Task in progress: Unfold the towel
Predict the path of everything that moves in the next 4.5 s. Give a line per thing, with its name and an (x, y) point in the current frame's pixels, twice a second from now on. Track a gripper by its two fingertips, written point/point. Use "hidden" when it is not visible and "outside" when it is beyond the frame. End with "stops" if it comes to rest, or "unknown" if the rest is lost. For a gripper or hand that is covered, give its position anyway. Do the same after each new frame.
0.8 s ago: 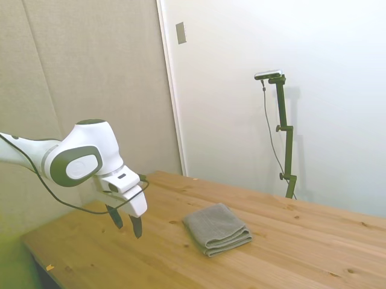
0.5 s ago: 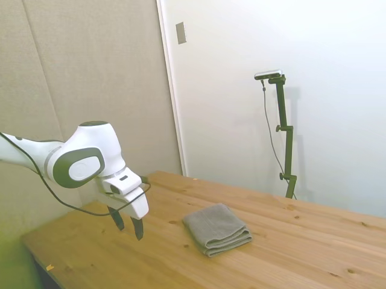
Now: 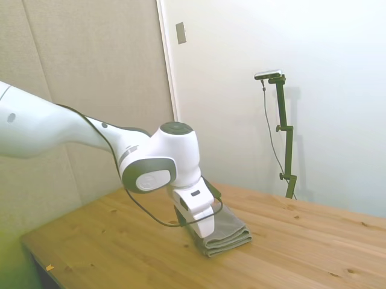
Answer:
gray towel: (217, 229) (217, 229) (217, 229) (217, 229) (217, 230) (218, 230) (218, 230) (214, 222) (205, 217) (194, 225)
gripper: (199, 245)/(185, 225) (217, 252)/(204, 228) (219, 252)/(204, 230) (215, 250)/(203, 231) (211, 247)/(204, 237) (209, 243)/(208, 242) (214, 234)/(214, 234) (200, 186)/(200, 186) (169, 172)/(169, 172) (154, 181)/(154, 181)

